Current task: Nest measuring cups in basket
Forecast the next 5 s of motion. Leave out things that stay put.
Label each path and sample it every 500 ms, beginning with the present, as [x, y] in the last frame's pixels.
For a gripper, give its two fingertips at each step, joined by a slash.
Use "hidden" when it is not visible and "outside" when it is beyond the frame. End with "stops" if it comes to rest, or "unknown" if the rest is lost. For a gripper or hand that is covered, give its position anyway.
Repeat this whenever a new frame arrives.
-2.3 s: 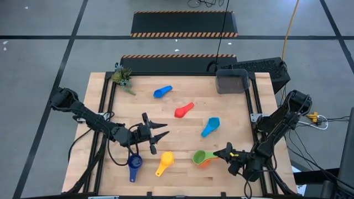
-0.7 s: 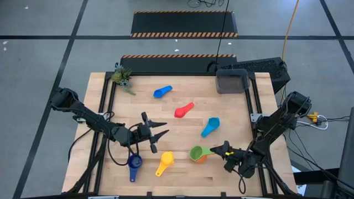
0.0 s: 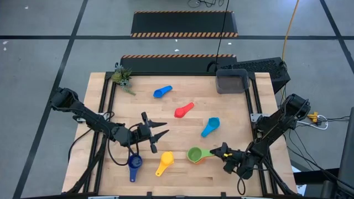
navy blue measuring cup: [134, 166] [134, 166] [134, 166] [134, 166] [134, 166] [134, 166] [134, 166] [134, 166] [134, 166] [135, 165] [140, 158]
robot's left gripper: [167, 123]/[169, 130] [167, 123]/[169, 130] [167, 123]/[169, 130] [167, 123]/[169, 130] [169, 127]/[170, 133] [163, 150]/[163, 157] [149, 172]/[147, 179] [133, 172]/[131, 178] [130, 161]/[127, 169] [133, 166]/[131, 170] [138, 162]/[138, 164]
robot's right gripper: [211, 153]/[210, 152] [212, 155]/[211, 153] [214, 158]/[212, 154] [218, 158]/[215, 153] [218, 158]/[217, 151] [218, 155]/[218, 147] stops

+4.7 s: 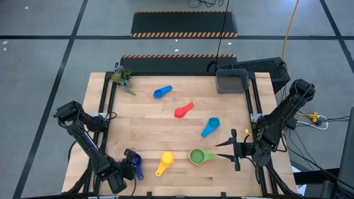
navy blue measuring cup: [136, 164] [142, 153] [147, 138] [157, 135] [170, 143] [176, 144] [176, 145] [176, 145] [176, 145] [177, 144] [181, 148]
robot's left gripper: [133, 167]/[133, 168] [141, 157]/[141, 157] [149, 141]/[149, 142] [158, 139]/[158, 140] [171, 147]/[172, 148] [174, 147]/[175, 149] [176, 148]/[176, 149] [176, 148]/[176, 149] [176, 148]/[176, 149] [177, 145]/[178, 148] [177, 140]/[178, 147]
robot's right gripper: [217, 154]/[216, 146] [214, 155]/[213, 148] [206, 155]/[206, 148] [197, 154]/[197, 149] [195, 146]/[195, 143] [190, 147]/[191, 145] [188, 148]/[188, 144] [188, 145]/[188, 143] [186, 145]/[186, 144] [187, 144]/[187, 144] [190, 148]/[190, 148]

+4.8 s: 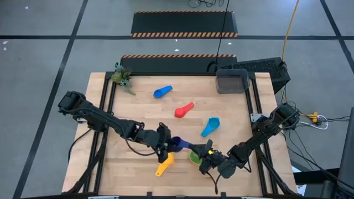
navy blue measuring cup: [179, 144] [184, 153] [191, 159] [199, 163] [200, 153] stops
robot's left gripper: [178, 143]/[178, 149] [175, 139]/[176, 147] [176, 137]/[176, 144] stops
robot's right gripper: [189, 146]/[189, 146] [194, 150]/[194, 150] [205, 166]/[205, 166] [215, 171]/[215, 171] [216, 149]/[216, 149] [213, 152]/[213, 152] [213, 157]/[213, 157] [213, 154]/[213, 154] [211, 153]/[211, 152] [211, 153]/[211, 152] [212, 156]/[211, 151]

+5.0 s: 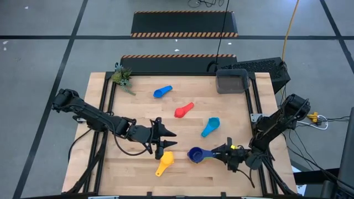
robot's left gripper: [177, 135]/[177, 142] [177, 135]/[177, 143] [177, 135]/[177, 143] [176, 135]/[177, 143] [177, 135]/[178, 142] [177, 135]/[178, 142] [176, 138]/[176, 145] [171, 151]/[171, 159] [167, 175]/[166, 183] [163, 180]/[161, 190] [160, 177]/[158, 184]
robot's right gripper: [212, 156]/[211, 151] [212, 158]/[212, 152] [213, 157]/[212, 152] [214, 154]/[213, 148] [211, 147]/[211, 142] [212, 152]/[210, 147] [210, 150]/[209, 145] [212, 152]/[211, 146] stops

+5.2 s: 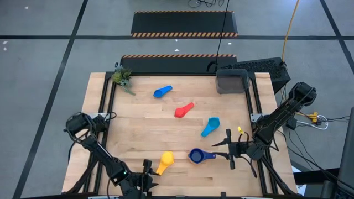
yellow measuring cup: [165, 162] [165, 162] [165, 163] [168, 155] [171, 145] [181, 132] [192, 133] [198, 135] [201, 140] [206, 141] [208, 142]
robot's left gripper: [160, 175]/[158, 184] [159, 171]/[157, 179] [160, 173]/[159, 177] [162, 172]/[162, 172] [163, 162]/[163, 162] [174, 149]/[174, 149] [183, 150]/[183, 150] [186, 156]/[186, 156] [188, 157]/[188, 157] [196, 159]/[196, 160] [197, 158]/[197, 158]
robot's right gripper: [212, 152]/[212, 147] [212, 152]/[212, 146] [212, 152]/[212, 146] [213, 152]/[212, 146] [211, 148]/[211, 142] [213, 143]/[213, 138] [209, 139]/[208, 134] [208, 137]/[207, 130] [207, 135]/[206, 129] stops

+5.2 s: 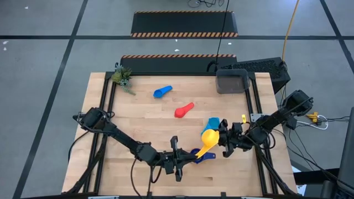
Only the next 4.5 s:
yellow measuring cup: [209, 142] [214, 139] [215, 139] [209, 156] [205, 168] [203, 178] [204, 181] [206, 180] [208, 179] [205, 164]
robot's left gripper: [198, 158]/[198, 158] [197, 150]/[198, 158] [190, 141]/[192, 152] [192, 144]/[192, 154] [194, 147]/[193, 162] [195, 158]/[191, 171] [199, 172]/[193, 184] [201, 173]/[196, 183] [197, 168]/[195, 174] [198, 162]/[196, 167]
robot's right gripper: [207, 132]/[207, 131] [214, 129]/[214, 129] [215, 129]/[215, 129] [205, 149]/[205, 149] [200, 165]/[200, 165] [197, 172]/[197, 172] [197, 178]/[197, 178] [199, 180]/[199, 180] [202, 172]/[202, 172] [200, 154]/[200, 154]

